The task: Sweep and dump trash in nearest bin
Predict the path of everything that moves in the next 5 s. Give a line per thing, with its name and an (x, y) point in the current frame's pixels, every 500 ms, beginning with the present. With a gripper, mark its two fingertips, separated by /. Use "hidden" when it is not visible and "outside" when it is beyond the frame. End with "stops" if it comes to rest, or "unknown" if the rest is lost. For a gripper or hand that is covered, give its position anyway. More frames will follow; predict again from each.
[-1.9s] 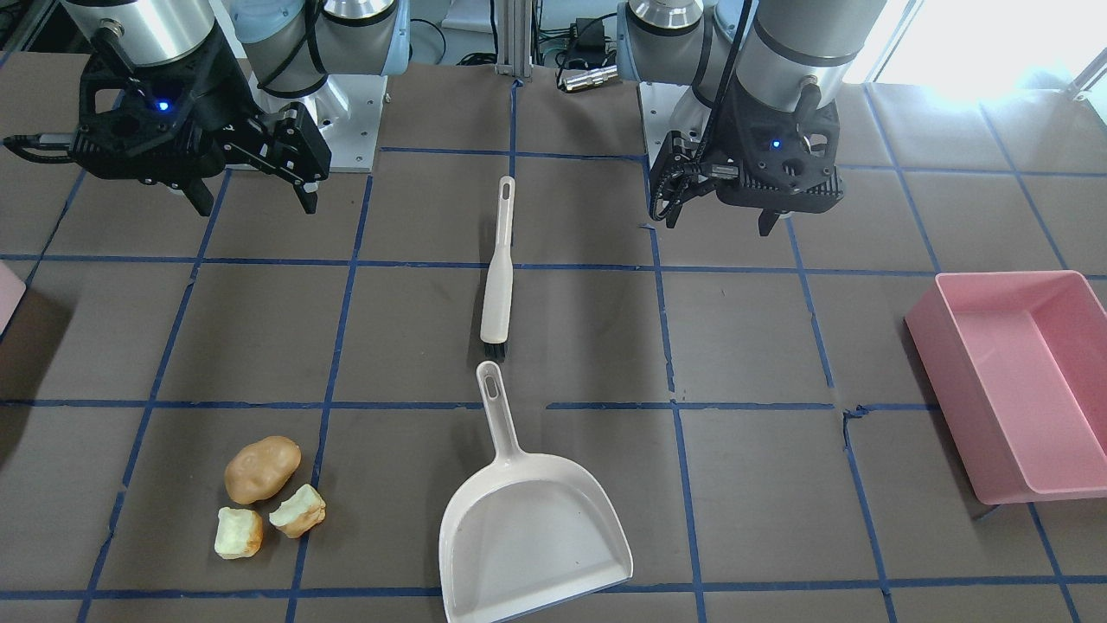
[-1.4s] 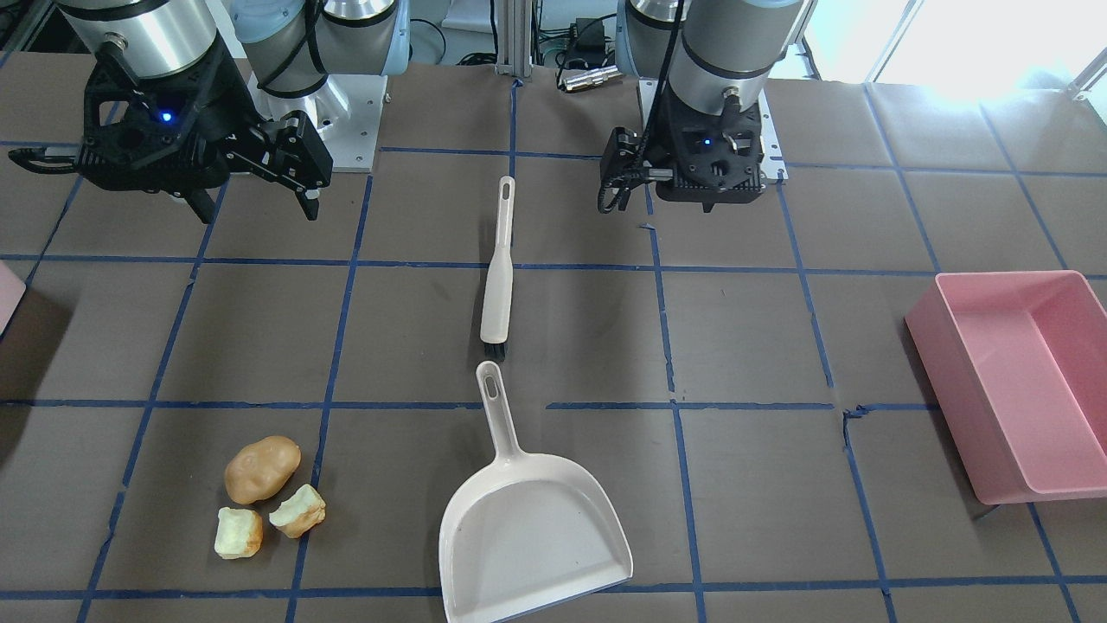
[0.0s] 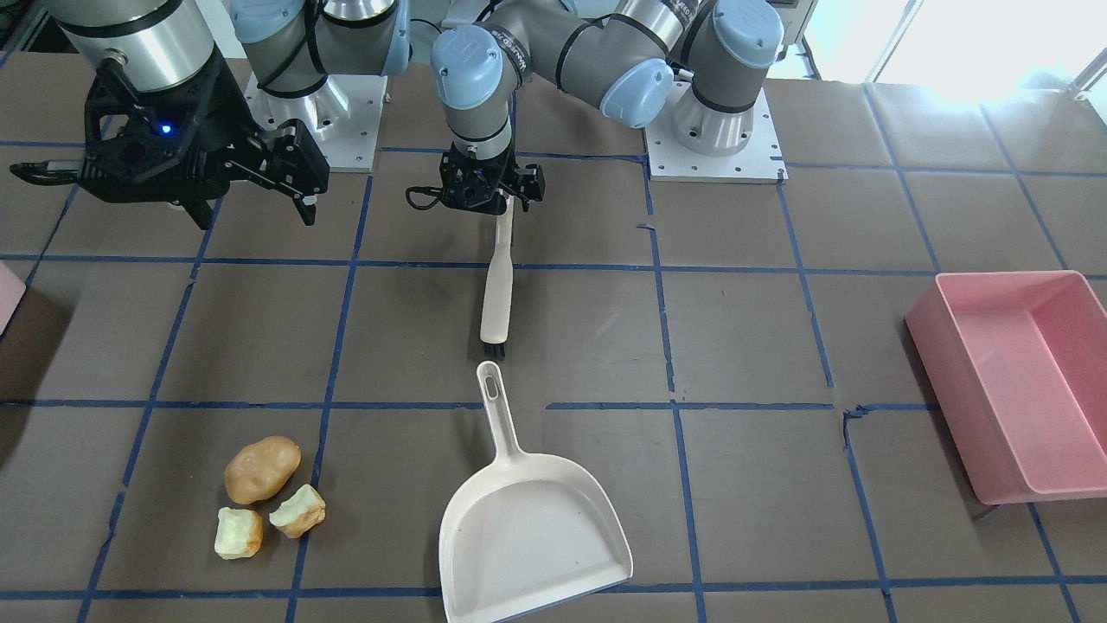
white hand brush with dark bristles: (498, 280) (498, 280) (498, 280) (498, 280) (493, 280) (487, 279) (513, 278) (566, 276) (619, 274) (681, 283) (732, 295)
robot's left gripper: (525, 207)/(473, 199) (521, 206)/(476, 199) (524, 208)/(479, 200) (523, 209)/(482, 202) (514, 209)/(492, 205) (510, 209)/(494, 207) (520, 201)/(503, 199) (573, 180)/(553, 178) (627, 177)/(605, 175) (696, 189)/(672, 189) (763, 190)/(738, 188)
robot's right gripper: (309, 219)/(214, 223) (308, 219)/(214, 223) (308, 220)/(213, 224) (307, 220)/(213, 224) (306, 220)/(212, 224) (307, 219)/(213, 223) (315, 217)/(221, 224) (338, 235)/(247, 250) (394, 255)/(310, 274) (404, 258)/(323, 278) (442, 275)/(367, 297)

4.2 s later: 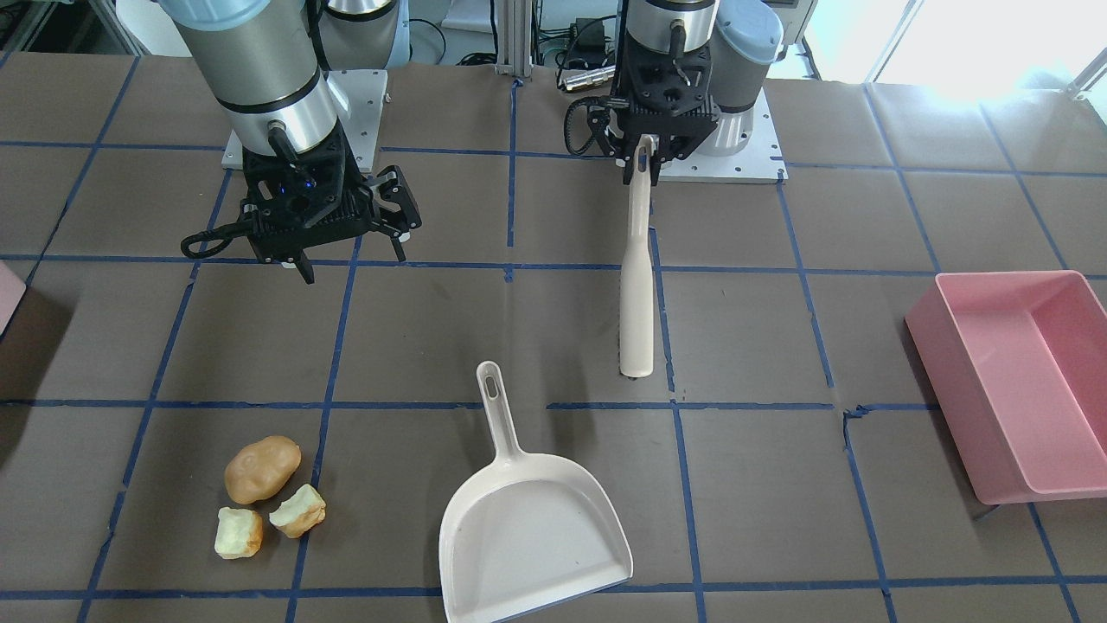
white hand brush with dark bristles: (637, 273) (703, 288) (733, 296) stops
robot's left gripper: (651, 181)/(628, 180) (719, 192)/(695, 191) (770, 191)/(744, 189) (766, 193)/(741, 191) stops
robot's right gripper: (399, 256)/(316, 276) (410, 262)/(331, 282) (459, 284)/(386, 307) (506, 330)/(439, 353) (514, 357)/(450, 380) (518, 383)/(456, 405) (521, 385)/(459, 403) (519, 386)/(469, 400) (518, 387)/(475, 399) (511, 388)/(477, 397) (502, 388)/(479, 393)

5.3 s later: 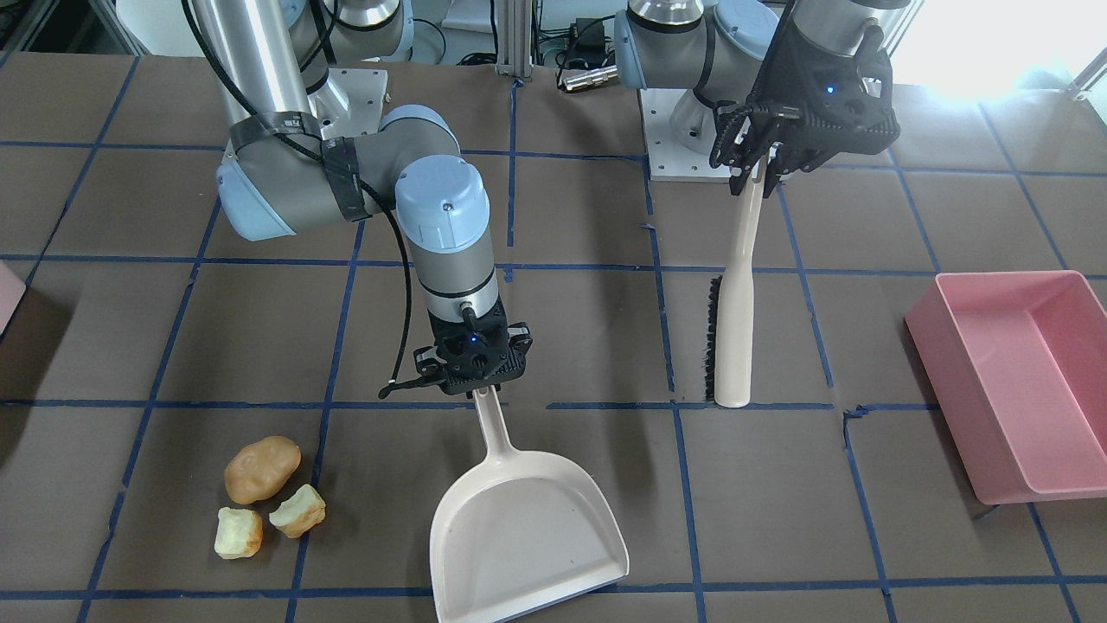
white hand brush with dark bristles: (735, 298) (722, 304) (710, 310) (682, 320) (556, 362) (441, 402) (406, 427) (396, 437) (381, 437) (362, 429) (343, 421)
white dustpan: (522, 516) (374, 486) (226, 455) (94, 430) (75, 439) (62, 446) (87, 447) (110, 462) (124, 471) (129, 475) (135, 479)
robot's left gripper: (760, 191)/(735, 189) (760, 192)/(735, 190) (756, 194)/(731, 192) (709, 213)/(684, 211) (568, 250)/(543, 248) (458, 301)/(434, 299) (425, 334)/(402, 333) (416, 346)/(394, 345) (398, 350)/(376, 349) (384, 352)/(361, 353) (347, 339)/(325, 341)
robot's right gripper: (493, 385)/(470, 391) (396, 355)/(368, 365) (185, 282)/(152, 296) outside outside outside outside outside outside outside outside

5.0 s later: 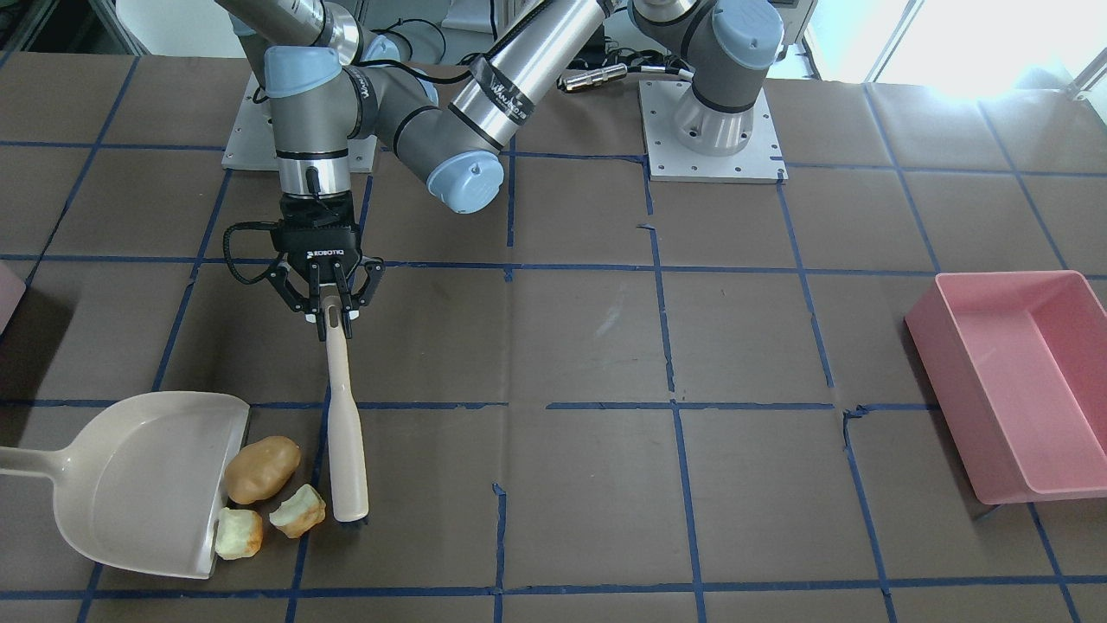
white hand brush with dark bristles: (343, 421) (341, 426) (336, 430) (319, 433) (311, 435) (310, 435) (310, 436) (286, 439) (250, 437) (214, 434) (237, 424)
brown potato: (261, 469) (261, 469) (261, 469) (260, 469) (259, 469) (259, 469) (259, 469) (246, 463) (208, 452) (170, 441) (153, 437)
pale bread chunk: (239, 533) (239, 533) (239, 533) (239, 533) (238, 533) (238, 533) (237, 533) (221, 537) (185, 542) (150, 546) (134, 549)
bread chunk with orange crust: (297, 510) (297, 510) (297, 510) (296, 510) (293, 512) (288, 514) (284, 516) (257, 517) (206, 511) (155, 505) (133, 501)
robot's left gripper: (347, 339)/(325, 341) (337, 338)/(314, 342) (329, 342)/(308, 346) (309, 350)/(287, 354) (307, 354)/(286, 358) (312, 354)/(291, 359) (306, 357)/(285, 361) (296, 357)/(275, 360) (270, 353)/(249, 353) (246, 347)/(229, 342) (238, 336)/(221, 330)

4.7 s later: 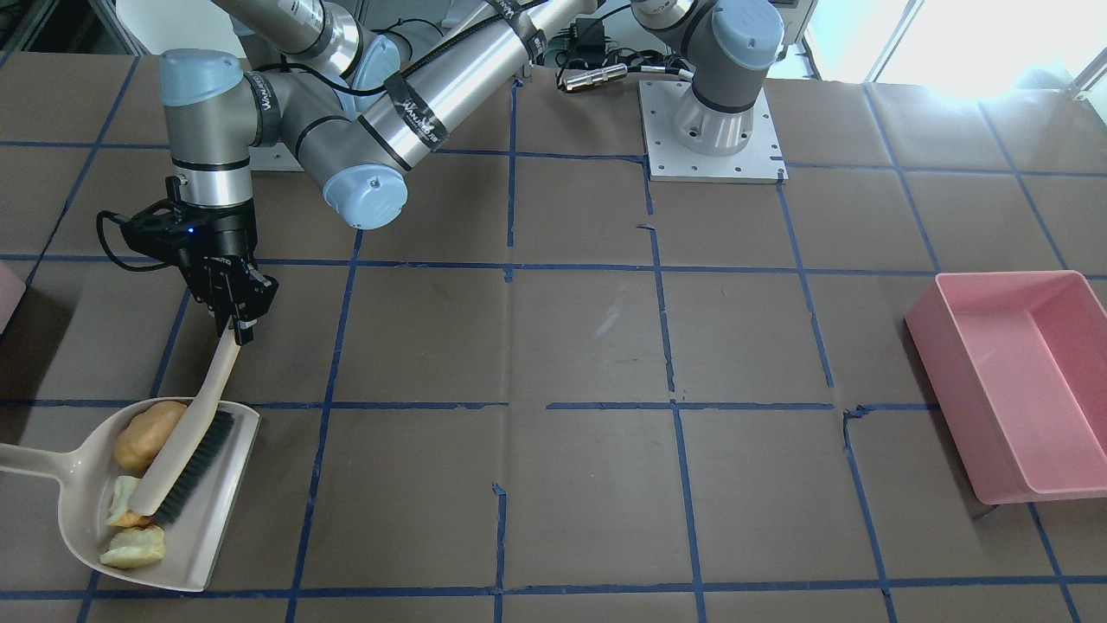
white hand brush with dark bristles: (197, 433) (273, 417) (348, 401) (437, 344) (506, 289) (505, 283) (503, 277) (502, 283) (500, 290) (490, 294) (475, 296)
white dustpan: (142, 490) (143, 491) (143, 493) (126, 503) (95, 495) (48, 426) (1, 357) hidden hidden hidden hidden
brown potato: (152, 436) (153, 437) (154, 438) (142, 445) (130, 453) hidden hidden hidden hidden hidden hidden
pale bread chunk: (133, 549) (135, 549) (138, 550) (115, 561) (90, 571) hidden hidden hidden hidden hidden hidden
bread chunk with orange crust: (131, 502) (134, 501) (137, 500) (120, 508) (100, 516) hidden hidden hidden hidden hidden hidden
robot's left gripper: (242, 344)/(226, 338) (241, 330)/(223, 325) (330, 323)/(309, 321) (469, 258)/(449, 259) (512, 209)/(493, 210) (498, 202)/(479, 200) (516, 205)/(498, 204) (516, 213)/(498, 212) (512, 223)/(494, 222) (518, 223)/(488, 221) (528, 222)/(482, 220)

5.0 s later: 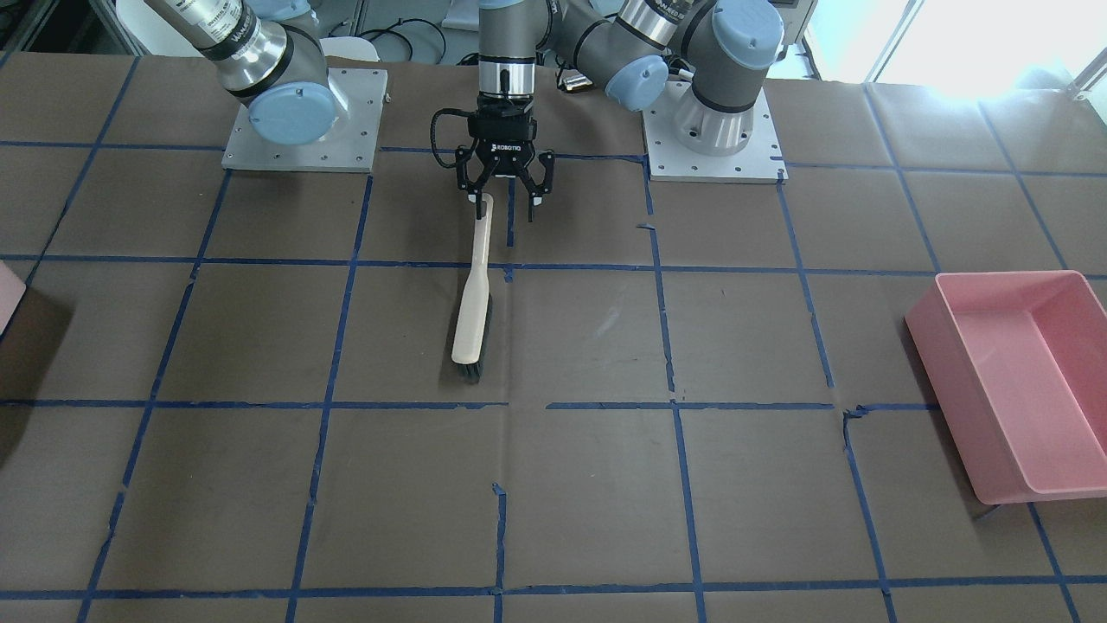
white hand brush with dark bristles: (474, 296) (436, 298) (399, 300) (377, 301) stops
white dustpan: hidden hidden hidden hidden hidden hidden hidden hidden (90, 543) (214, 565) (380, 561)
robot's left gripper: (528, 222)/(482, 220) (523, 221)/(471, 219) (529, 225)/(472, 224) (568, 212)/(502, 211) (681, 200)/(597, 192) (740, 212)/(655, 201) (744, 214)/(659, 203) (743, 215)/(659, 204) (745, 215)/(661, 204) (748, 210)/(664, 200) (756, 213)/(672, 200)
robot's right gripper: outside outside outside outside outside outside outside outside outside (158, 433)/(124, 446) (347, 417)/(319, 426)

